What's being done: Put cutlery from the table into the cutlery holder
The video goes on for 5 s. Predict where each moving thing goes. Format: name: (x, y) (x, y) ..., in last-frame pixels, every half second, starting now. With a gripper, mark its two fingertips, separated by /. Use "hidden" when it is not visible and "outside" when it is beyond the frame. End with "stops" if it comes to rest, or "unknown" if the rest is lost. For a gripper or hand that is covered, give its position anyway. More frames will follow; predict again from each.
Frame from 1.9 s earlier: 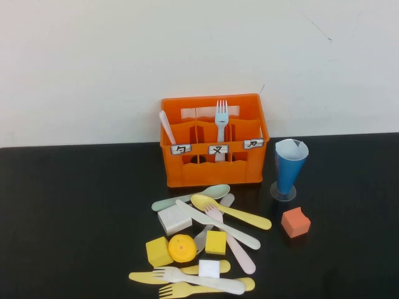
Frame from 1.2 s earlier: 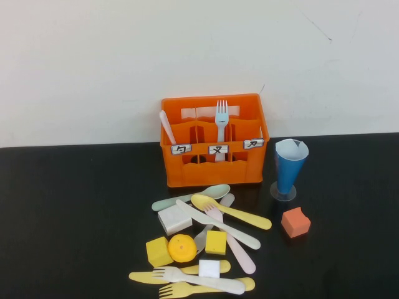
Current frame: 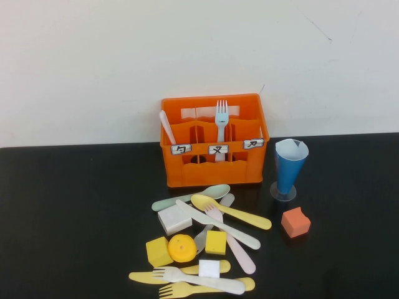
small white cube: (209, 270) (209, 270) (209, 270) (209, 270) hidden hidden hidden hidden (210, 267) (215, 265) (218, 269)
robot's left gripper: outside outside outside (37, 249)/(37, 249) (133, 237)/(133, 237) (191, 287)/outside (206, 292)/outside (203, 291)/outside (195, 273)/(199, 295) (202, 277)/(203, 292) (203, 282)/(203, 298)

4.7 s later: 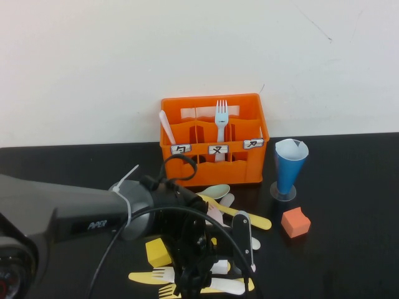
white plastic fork: (199, 280) (198, 282) (196, 283) (193, 282) (197, 287) (195, 298) (193, 298) hidden (209, 288) (243, 160) (247, 108)
small white cube: (217, 265) (219, 272) (219, 275) stops
robot's left gripper: (206, 274)/(207, 289) (205, 277)/(206, 298) (208, 287)/(209, 295) (204, 291)/(204, 297) (216, 294)/outside outside outside outside (223, 297)/outside (275, 148)/(277, 149) (254, 105)/(255, 107)

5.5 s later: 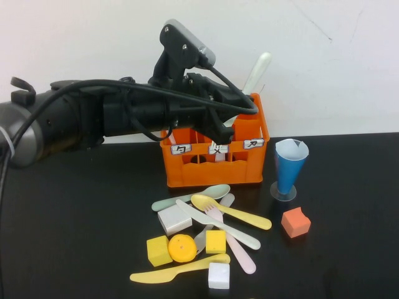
white plastic fork: (242, 103) (249, 106) (250, 142) (215, 123) (184, 97) (213, 84) (219, 108) (216, 151) stops
robot's left gripper: (257, 106)/(258, 108) (268, 111)/(270, 112) (265, 146)/(266, 148) (240, 138)/(242, 140) (198, 63)/(200, 63) (225, 85)/(227, 86) (226, 97)/(233, 99) (219, 72)/(225, 74) (169, 116)/(169, 116) (150, 186)/(150, 186) (87, 212)/(87, 212)

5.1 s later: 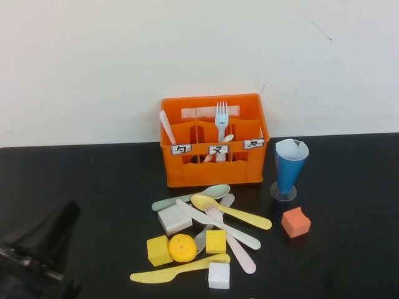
robot's left gripper: (80, 208)/(80, 208) (27, 258)/(27, 258) outside outside outside stops
robot's right gripper: outside outside outside outside outside outside outside outside outside outside (346, 218)/(346, 218)

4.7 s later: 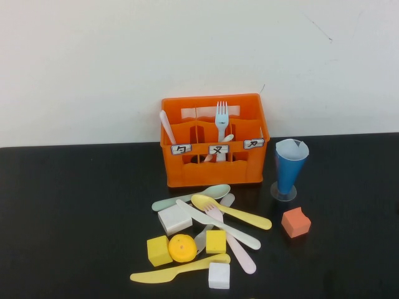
yellow plastic knife: (179, 270) (179, 270) (179, 270) (179, 270) (179, 270) (179, 270) (180, 271) (181, 273) (182, 275) (157, 236) (198, 138)
small white cube: (219, 275) (219, 275) (219, 275) (219, 275) (219, 275) (219, 275) (219, 280) (220, 285) (221, 290) (207, 294) (202, 296)
yellow rubber duck: (182, 248) (182, 248) (182, 248) (182, 248) (182, 248) hidden hidden hidden hidden (190, 234) (190, 234)
robot's right gripper: outside (302, 225)/(302, 225) (248, 212)/(249, 199) (208, 257)/(204, 237) (192, 257)/(188, 236) (188, 288)/(184, 267) (189, 282)/(186, 262) (190, 280)/(187, 260) (191, 277)/(191, 271) (168, 267)/(170, 260) (199, 148)/(206, 144)

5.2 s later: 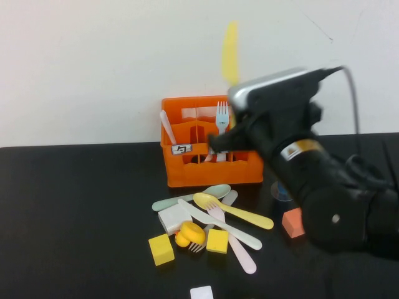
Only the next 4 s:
yellow plastic knife: (232, 84) (255, 72) (236, 112) (238, 129) stops
robot's right gripper: (237, 98)/(245, 96) (267, 89)/(273, 89) (241, 101)/(256, 99) (288, 90)/(298, 89) (371, 105)/(371, 105) outside outside outside outside

